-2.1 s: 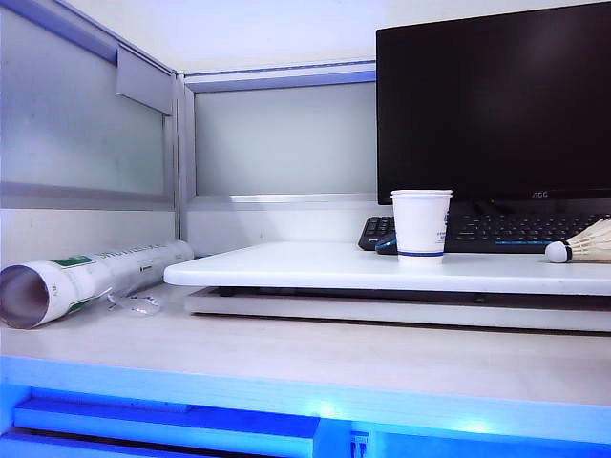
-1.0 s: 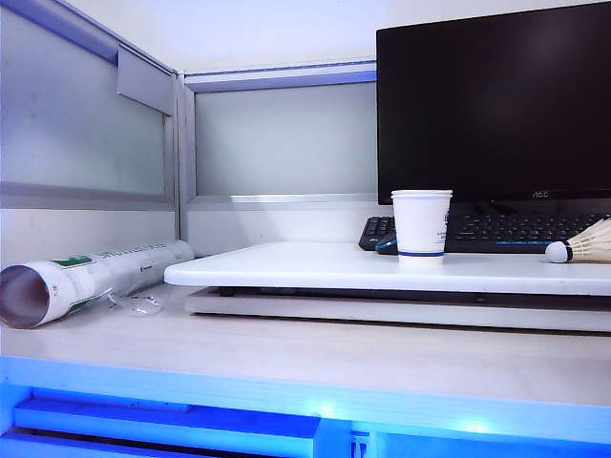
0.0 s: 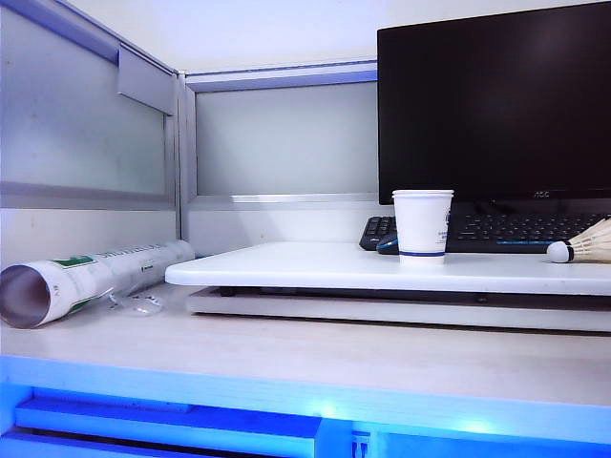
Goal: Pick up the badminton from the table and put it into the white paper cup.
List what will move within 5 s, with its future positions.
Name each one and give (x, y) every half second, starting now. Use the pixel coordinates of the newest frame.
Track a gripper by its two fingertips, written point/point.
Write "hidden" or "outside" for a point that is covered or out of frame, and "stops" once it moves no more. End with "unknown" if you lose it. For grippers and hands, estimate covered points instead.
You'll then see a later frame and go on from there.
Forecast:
white badminton shuttlecock: (590, 244) (590, 244) (590, 244) (590, 244) (590, 244) (590, 244) (590, 244) (589, 243) (583, 236) (538, 159) (483, 126)
robot's right gripper: outside outside (598, 144)/outside (603, 173)/outside (597, 208)/outside (591, 212)/outside (589, 214)/outside (600, 229)/outside (591, 220)/(593, 221) (542, 137)/(543, 138) (476, 106)/(477, 107)

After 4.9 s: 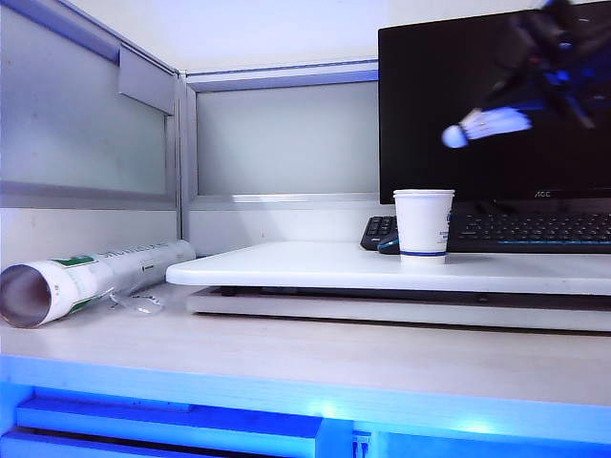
white badminton shuttlecock: (487, 125) (460, 132) (450, 168) (426, 212) stops
robot's right gripper: (482, 104)/(483, 106) (454, 112)/(456, 113) (448, 140)/(454, 146) (442, 131)/(460, 146) (486, 74)/(487, 75) (581, 55)/(583, 55) outside outside outside outside outside

